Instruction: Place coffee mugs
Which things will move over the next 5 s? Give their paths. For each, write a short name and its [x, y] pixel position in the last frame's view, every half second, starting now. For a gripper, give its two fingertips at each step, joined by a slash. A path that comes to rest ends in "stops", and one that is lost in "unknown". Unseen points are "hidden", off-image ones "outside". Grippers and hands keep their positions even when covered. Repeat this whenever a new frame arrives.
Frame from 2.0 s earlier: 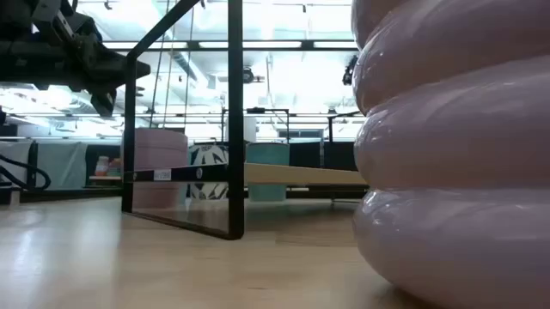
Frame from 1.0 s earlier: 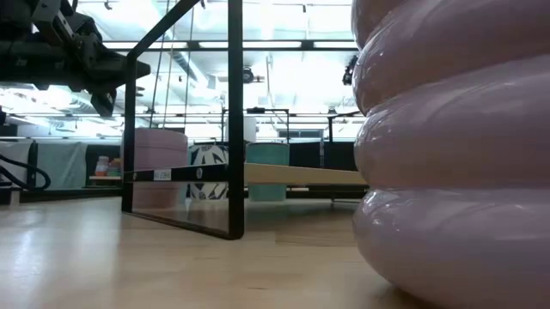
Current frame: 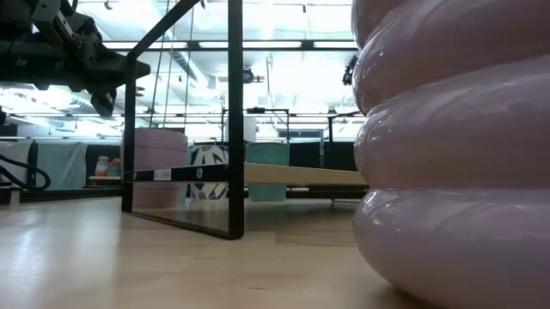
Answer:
robot's left gripper: [149, 69]/[149, 69] [149, 69]/[149, 69] [147, 40]/[147, 40] [147, 37]/[147, 37] [130, 11]/[130, 11] [137, 16]/[137, 16] [144, 23]/[144, 23] stops
robot's right gripper: [469, 27]/[449, 43] [469, 27]/[449, 43] [456, 7]/[440, 20] outside outside outside/[405, 2] [427, 32]/[421, 43] [522, 65]/[505, 75] outside outside outside

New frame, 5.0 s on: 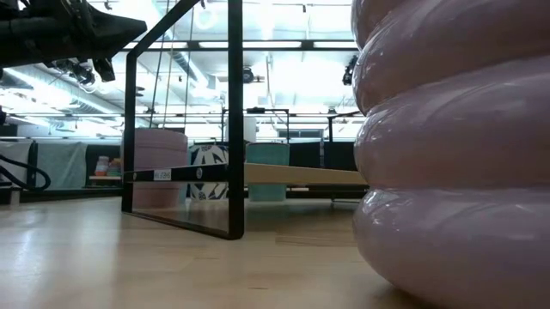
robot's right gripper: outside outside outside [442, 92]/[438, 92] [395, 102]/[391, 102] [387, 117]/[384, 117] [386, 121]/[383, 121] [387, 121]/[382, 121] [382, 121]/[375, 120] stops

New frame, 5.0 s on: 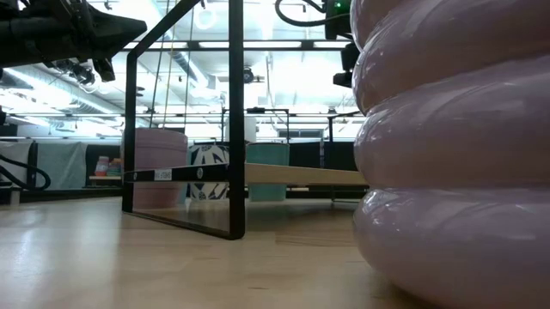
robot's left gripper: [145, 25]/[145, 25] [145, 25]/[145, 25] [145, 25]/[145, 25] [145, 25]/[145, 25] [145, 25]/[145, 25] [145, 24]/[145, 24] [145, 25]/[145, 25] [147, 33]/[147, 33] [148, 35]/[148, 35] [148, 38]/[148, 38] [149, 41]/[149, 41]
robot's right gripper: [382, 121]/[372, 120] [386, 121]/[375, 120] [385, 120]/[375, 119] [384, 118]/[375, 117] [381, 109]/[368, 107] [364, 88]/[351, 86] [336, 82]/[331, 80] [308, 100]/[305, 96] [279, 112]/[276, 107] [270, 128]/[266, 123] [276, 138]/[273, 134]

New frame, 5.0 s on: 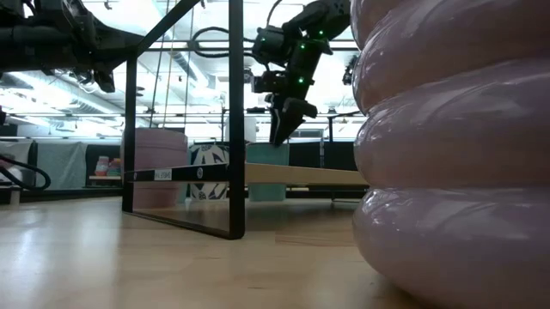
teal mug: [268, 172] [269, 172] [270, 171] [275, 159] [295, 138] [326, 136] [331, 136] [334, 136] [338, 138] stops
robot's right gripper: [276, 138]/[273, 134] [280, 145]/[277, 143] [279, 144]/[278, 144] [282, 131]/[281, 131] [305, 102]/[303, 102] [342, 102]/[340, 103] [345, 101]/[342, 102] [346, 101]/[343, 103] [351, 102]/[344, 104] [357, 102]/[349, 105] [356, 98]/[348, 100]

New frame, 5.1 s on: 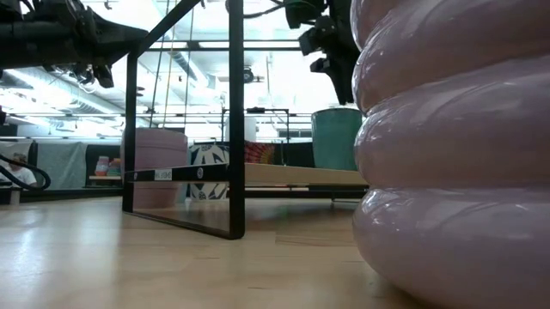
robot's left gripper: [148, 34]/[148, 34] [149, 39]/[149, 39] [149, 39]/[149, 39] [149, 41]/[149, 41] [151, 46]/[148, 37] [153, 51]/[151, 40] [162, 64]/[163, 55] [168, 94]/[172, 87] [173, 105]/[177, 99] [163, 81]/[165, 76] [165, 87]/[167, 81]
robot's right gripper: [352, 94]/[345, 96] [354, 91]/[344, 95] [354, 86]/[341, 86] [315, 62]/[308, 62] [267, 39]/[270, 43] [261, 50]/[264, 52] [256, 45]/[260, 49] [248, 68]/[252, 69] [252, 89]/[255, 88] [242, 77]/[245, 74] [232, 85]/[235, 83]

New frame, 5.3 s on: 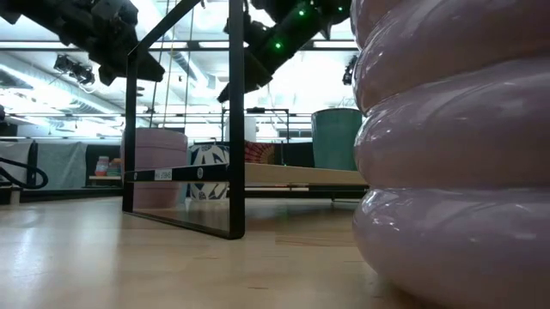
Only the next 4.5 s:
blue and white patterned mug: [209, 173] [209, 173] [209, 173] [214, 171] [216, 160] [230, 128] [260, 108] [278, 112] [287, 122] [296, 132]
robot's left gripper: [163, 77]/[165, 71] [162, 68]/[163, 61] [167, 75]/[170, 68] [163, 77]/[165, 69] [152, 91]/[154, 84] [150, 94]/[152, 88] [169, 90]/[171, 85] [161, 80]/[163, 75] stops
robot's right gripper: [220, 90]/[223, 87] [218, 103]/[221, 101] [204, 124]/[206, 120] [218, 154]/[217, 148] [220, 155]/[220, 154] [233, 111]/[232, 110] [282, 84]/[279, 84] [301, 96]/[299, 97] [315, 100]/[312, 101] [322, 118]/[319, 119]

